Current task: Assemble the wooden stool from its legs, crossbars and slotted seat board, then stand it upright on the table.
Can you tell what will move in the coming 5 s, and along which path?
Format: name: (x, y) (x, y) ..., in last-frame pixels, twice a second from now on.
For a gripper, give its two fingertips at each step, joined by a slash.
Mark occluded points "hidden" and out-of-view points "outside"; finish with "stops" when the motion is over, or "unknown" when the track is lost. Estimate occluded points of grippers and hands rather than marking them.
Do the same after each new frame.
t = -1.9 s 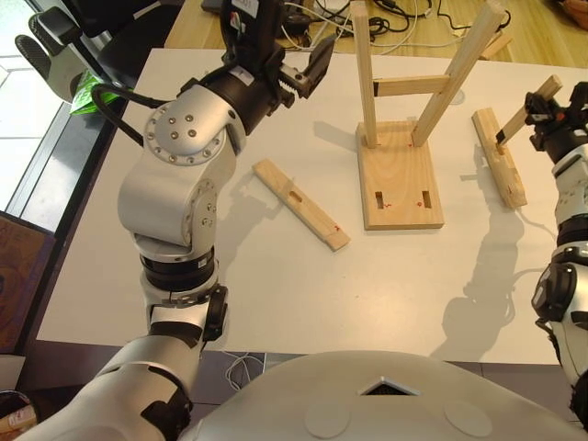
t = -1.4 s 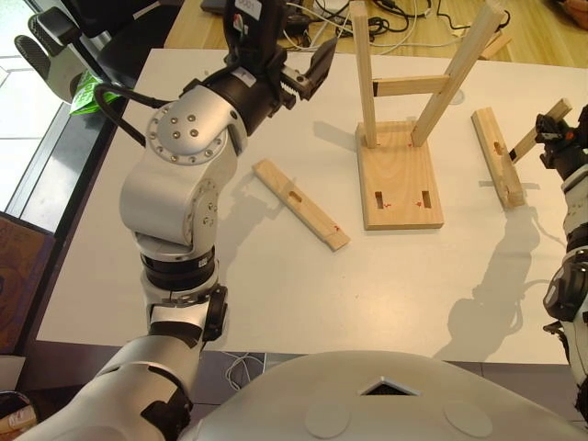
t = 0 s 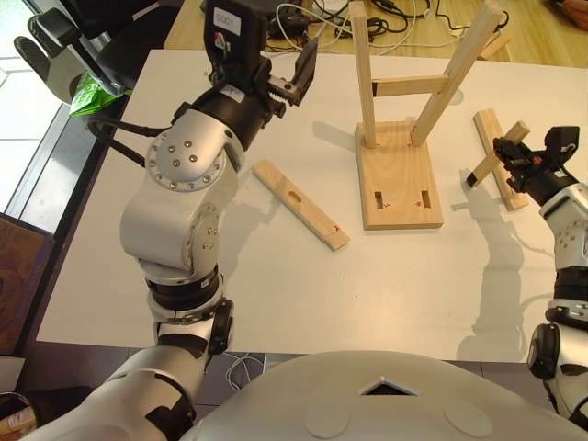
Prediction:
wooden crossbar with black tip: (498, 154) (541, 108) (500, 125) (494, 104) (486, 128) (492, 130) (514, 157) (531, 172) (530, 144) hidden hidden
slotted wooden leg: (501, 159) (494, 158) (460, 156) (451, 157) (450, 157) (464, 163) (486, 185) (503, 198) (498, 176) (575, 46) hidden
left gripper: (257, 31)/(318, 37) (278, 28)/(334, 42) (280, 32)/(336, 46) (276, 34)/(332, 49) (277, 35)/(334, 50) (277, 33)/(334, 48) (268, 35)/(325, 46) (260, 36)/(318, 44) (253, 30)/(312, 38) (242, 23)/(301, 29) (227, 18)/(288, 23)
right gripper: (495, 140)/(507, 141) (541, 90)/(552, 92) (499, 109)/(509, 113) (497, 86)/(506, 93) (492, 111)/(501, 117) (493, 114)/(503, 120) (515, 142)/(524, 148) (532, 158)/(541, 164) (532, 128)/(542, 133) outside outside

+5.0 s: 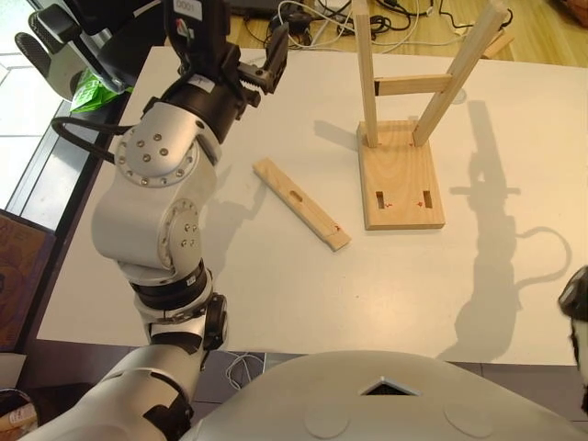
wooden crossbar with black tip: hidden (562, 172) hidden hidden hidden (427, 3) (427, 3) (427, 4) (429, 27) (428, 51) (426, 74)
slotted wooden leg: hidden (530, 195) (573, 55) (532, 11) (435, 37) (393, 64) (385, 65) (385, 66) (359, 61) (353, 72) (355, 87)
left gripper: (227, 18)/(288, 23) (250, 0)/(306, 0) (252, 0)/(307, 0) (297, 0)/(345, 0) (353, 0)/(394, 0) (371, 0)/(411, 0) (360, 0)/(393, 0) (358, 0)/(389, 0) (367, 0)/(399, 17) (371, 27)/(400, 46) (373, 60)/(399, 76)
right gripper: outside (566, 157)/(575, 164) outside outside (542, 0)/(556, 0) (513, 0)/(529, 0) (502, 0)/(518, 0) (468, 0)/(509, 0) (434, 78)/(448, 73) (426, 125)/(436, 115) (424, 159)/(439, 145)

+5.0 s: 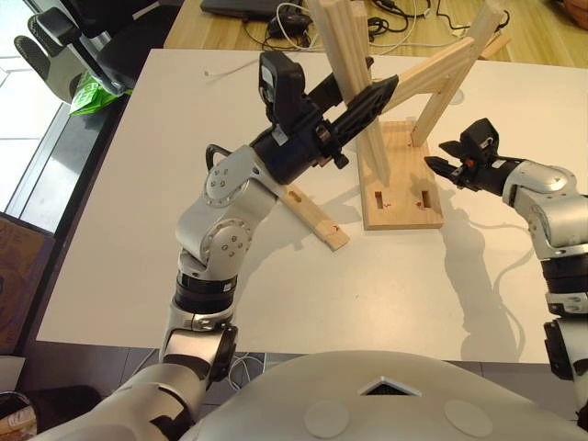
slotted wooden seat board with two legs and crossbar: (406, 130) (404, 130) (383, 125) (378, 124) (378, 123) (373, 126) stops
wooden crossbar with black tip: (426, 74) (402, 46) (388, 94) (389, 103) (392, 100) (395, 111) (398, 127) (400, 144) (400, 157) (385, 146) (379, 110)
slotted wooden leg: (355, 87) (337, 67) (328, 99) (324, 108) (326, 105) (335, 115) (343, 132) (351, 150) (347, 166) (327, 160) (316, 133)
left gripper: (373, 60)/(399, 76) (347, 39)/(377, 51) (343, 81)/(365, 99) (343, 91)/(364, 112) (346, 89)/(368, 110) (353, 98)/(374, 120) (358, 115)/(379, 137) (361, 134)/(385, 155) (364, 149)/(383, 173) (348, 141)/(365, 168) (338, 112)/(359, 135)
right gripper: (424, 159)/(439, 145) (417, 169)/(431, 159) (394, 170)/(407, 161) (392, 198)/(399, 181) (382, 223)/(386, 205) (398, 229)/(399, 210) (399, 216)/(401, 197) (396, 200)/(398, 180) (396, 195)/(399, 175) (399, 202)/(401, 182) (398, 205)/(400, 185)

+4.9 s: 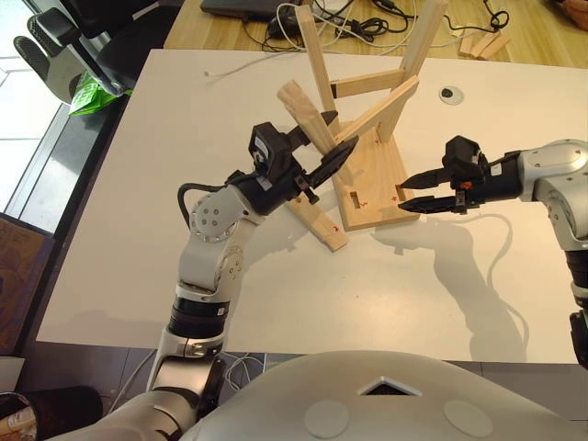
slotted wooden seat board with two legs and crossbar: (372, 127) (372, 127) (371, 127) (367, 126) (368, 125) (368, 123) (368, 124) (365, 127) (363, 130) (356, 126) (355, 126)
wooden crossbar with black tip: (378, 111) (383, 107) (349, 73) (307, 58) (316, 99) (345, 97) (373, 135) (380, 149) (380, 153) (369, 141) (369, 144)
slotted wooden leg: (316, 132) (316, 134) (297, 98) (274, 89) (280, 129) (296, 124) (323, 152) (328, 159) (326, 159) (313, 147) (315, 144)
left gripper: (338, 112)/(358, 136) (337, 114)/(360, 133) (310, 81)/(336, 88) (277, 74)/(304, 69) (284, 113)/(313, 114) (309, 105)/(335, 117) (340, 132)/(359, 154) (348, 142)/(363, 167) (348, 144)/(362, 170) (336, 133)/(349, 155) (338, 134)/(347, 155)
right gripper: (398, 206)/(400, 186) (400, 204)/(400, 185) (393, 172)/(404, 156) (395, 201)/(408, 189) (390, 213)/(403, 203) (389, 195)/(401, 183) (383, 198)/(394, 186) (390, 199)/(400, 186) (401, 198)/(408, 184) (407, 195)/(413, 179) (401, 188)/(405, 173)

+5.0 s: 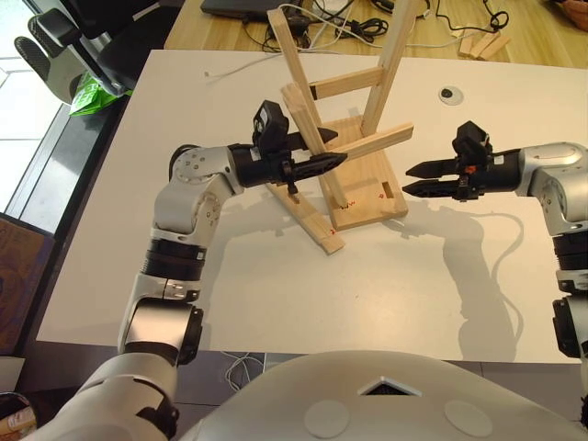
slotted wooden seat board with two legs and crossbar: (355, 126) (361, 125) (358, 137) (354, 149) (352, 157) (351, 163) (343, 151) (322, 115) (320, 112) stops
wooden crossbar with black tip: (369, 144) (379, 147) (377, 165) (375, 183) (373, 199) (370, 214) (364, 202) (346, 154) (346, 146) (345, 140) (344, 139)
slotted wooden leg: (315, 144) (326, 141) (322, 159) (319, 177) (315, 193) (311, 207) (307, 197) (295, 150) (296, 147) (294, 142) (292, 139)
left gripper: (338, 134)/(347, 155) (351, 132)/(358, 154) (348, 151)/(355, 175) (345, 169)/(352, 195) (343, 185)/(349, 213) (341, 198)/(345, 229) (335, 187)/(340, 218) (319, 141)/(327, 168) (317, 137)/(328, 163) (308, 133)/(323, 163) (302, 122)/(319, 155)
right gripper: (401, 188)/(405, 173) (403, 180)/(408, 164) (426, 146)/(433, 132) (448, 111)/(458, 100) (461, 116)/(473, 107) (468, 147)/(482, 139) (463, 159)/(477, 151) (453, 150)/(468, 140) (451, 141)/(464, 131) (450, 138)/(463, 128) (455, 139)/(469, 130)

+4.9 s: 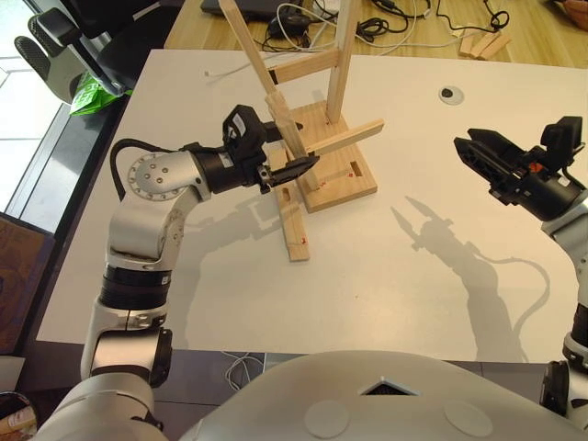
wooden crossbar with black tip: (344, 140) (344, 139) (344, 138) (345, 137) (349, 136) (355, 136) (352, 131) (350, 129) (350, 129) (353, 134) (359, 135)
slotted wooden leg: (292, 140) (292, 139) (292, 138) (293, 137) (299, 137) (306, 136) (302, 130) (300, 127) (300, 127) (307, 137) (314, 141)
left gripper: (303, 126)/(320, 158) (295, 108)/(314, 141) (286, 90)/(308, 124) (287, 92)/(307, 121) (295, 96)/(314, 123) (302, 99)/(321, 130) (272, 62)/(296, 95) outside outside (338, 40)/(368, 79) outside
right gripper: (455, 139)/(469, 130) (456, 140)/(470, 131) (457, 141)/(471, 133) (458, 138)/(472, 130) (458, 136)/(471, 128) (457, 137)/(470, 128) (458, 136)/(471, 128) (454, 132)/(467, 123) (453, 124)/(467, 116) (455, 121)/(469, 114) (455, 128)/(468, 121)

